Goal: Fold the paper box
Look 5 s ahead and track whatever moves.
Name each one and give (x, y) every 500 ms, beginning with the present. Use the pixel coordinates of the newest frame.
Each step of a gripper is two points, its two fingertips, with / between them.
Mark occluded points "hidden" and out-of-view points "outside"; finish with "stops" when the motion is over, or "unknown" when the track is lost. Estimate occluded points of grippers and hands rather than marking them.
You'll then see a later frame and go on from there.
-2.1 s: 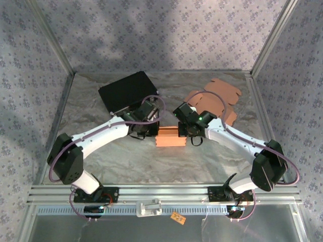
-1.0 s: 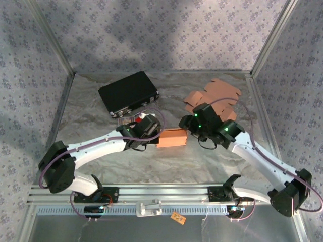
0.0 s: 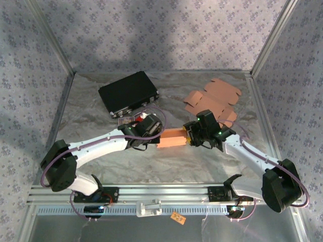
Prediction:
folded brown paper box: (172, 138) (172, 138) (172, 139) (172, 139) (172, 139) (172, 139) (172, 141) (176, 150) (176, 150) (166, 152) (156, 153)
robot's left gripper: (155, 136)/(156, 136) (149, 138)/(157, 137) (152, 138)/(160, 136) (156, 139)/(159, 138) (156, 139)/(159, 138) (156, 139)/(159, 138) (148, 135)/(155, 133) (143, 127)/(150, 123) (144, 131)/(149, 130) (138, 140)/(144, 139) (138, 140)/(143, 139)
robot's right gripper: (184, 129)/(187, 138) (184, 130)/(187, 138) (184, 131)/(187, 138) (185, 133)/(187, 139) (186, 127)/(190, 140) (182, 127)/(185, 140) (183, 131)/(186, 139) (187, 140)/(194, 151) (188, 136)/(198, 137) (180, 139)/(189, 138) (174, 147)/(181, 148)

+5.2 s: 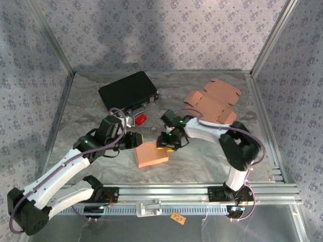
folded brown paper box: (151, 154) (117, 147) stops
brown cardboard box blank: (213, 103) (213, 103) (213, 103) (213, 103) (205, 115) (196, 126) (194, 128) (194, 128) (194, 127) (192, 121) (190, 116)
robot's left gripper: (137, 140)/(143, 139) (127, 140)/(132, 139) (138, 130)/(143, 129) (158, 119)/(163, 117) (158, 119)/(163, 116) (155, 137)/(160, 131) (163, 137)/(166, 130) (165, 135)/(166, 130) (165, 132)/(165, 132) (165, 123)/(165, 123) (166, 119)/(166, 119)
robot's right gripper: (159, 148)/(167, 150) (124, 142)/(132, 146) (177, 100)/(183, 107) (206, 101)/(210, 107) (189, 121)/(194, 126) (180, 128)/(187, 133) (188, 124)/(193, 129) (188, 123)/(194, 129) (189, 127)/(195, 133) (190, 135)/(195, 145) (188, 131)/(190, 142)

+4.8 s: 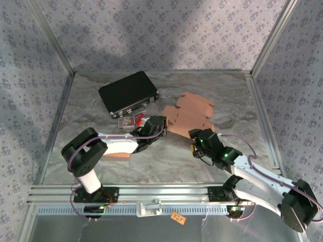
brown cardboard box blank: (190, 116) (189, 115) (188, 114) (186, 110) (197, 101) (201, 125) (198, 132) (194, 134) stops
robot's left gripper: (166, 118)/(166, 118) (166, 118)/(166, 118) (165, 118)/(165, 118) (165, 119)/(165, 118) (151, 119)/(152, 110) (132, 121)/(136, 114) (154, 111)/(160, 106) (179, 117)/(185, 109) (174, 120)/(181, 111) (169, 118)/(174, 112) (171, 118)/(174, 115)
robot's right gripper: (190, 133)/(192, 145) (187, 130)/(187, 141) (189, 128)/(189, 135) (192, 124)/(192, 124) (204, 98)/(204, 98) (211, 108)/(211, 108) (194, 114)/(194, 114) (193, 110)/(193, 110) (196, 111)/(196, 111) stops

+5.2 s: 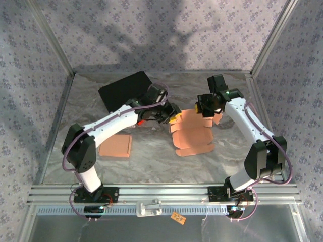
brown cardboard box blank: (193, 131) (194, 131) (187, 133) (182, 131) (183, 132) (183, 132) (183, 132) (181, 133) (179, 134) stops
robot's left gripper: (176, 118)/(180, 114) (175, 117)/(182, 112) (148, 118)/(154, 114) (142, 131)/(148, 129) (146, 132)/(153, 132) (153, 131)/(160, 133) (156, 132)/(162, 134) (159, 132)/(164, 133) (158, 133)/(164, 134) (157, 133)/(162, 134) (159, 131)/(161, 131)
robot's right gripper: (196, 109)/(196, 110) (196, 108)/(196, 108) (187, 109)/(187, 109) (177, 111)/(177, 111) (176, 112)/(176, 112) (176, 111)/(176, 111) (176, 112)/(176, 112) (175, 115)/(175, 115) stops

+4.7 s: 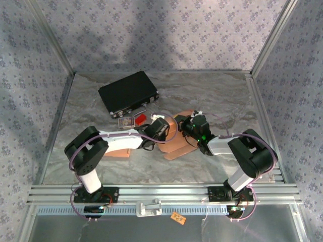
brown cardboard box blank: (177, 135) (177, 134) (176, 133) (176, 132) (175, 131) (174, 130) (174, 128) (175, 125) (176, 123) (175, 116) (175, 119)
robot's left gripper: (158, 133)/(162, 133) (160, 130)/(161, 130) (159, 128)/(160, 128) (155, 127)/(156, 127) (149, 120)/(150, 120) (151, 127)/(152, 127) (153, 129)/(153, 129) (155, 127)/(155, 127) (156, 121)/(156, 121) (158, 114)/(159, 114) (159, 115)/(159, 115)
robot's right gripper: (173, 118)/(173, 118) (174, 116)/(174, 116) (174, 115)/(174, 115) (173, 116)/(174, 121) (201, 88)/(205, 98) (185, 91)/(190, 97) (178, 99)/(184, 104) (178, 103)/(184, 108) (190, 91)/(195, 95) (206, 100)/(211, 102) (203, 98)/(208, 99)

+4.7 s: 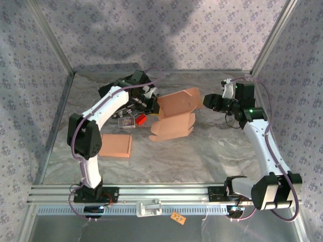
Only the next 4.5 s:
brown cardboard box blank: (175, 114) (176, 123) (176, 132) (177, 134) (178, 136) (181, 138) (183, 138) stops
robot's left gripper: (158, 114)/(158, 114) (157, 117)/(157, 117) (158, 126)/(159, 126) (159, 128)/(159, 128) (160, 130)/(161, 130) (161, 130)/(164, 130) (162, 129)/(166, 129) (164, 129)/(168, 129) stops
robot's right gripper: (203, 100)/(209, 101) (208, 97)/(214, 100) (179, 110)/(183, 118) (180, 109)/(182, 117) (180, 112)/(180, 113) (182, 116)/(183, 116) (184, 119)/(184, 119) stops

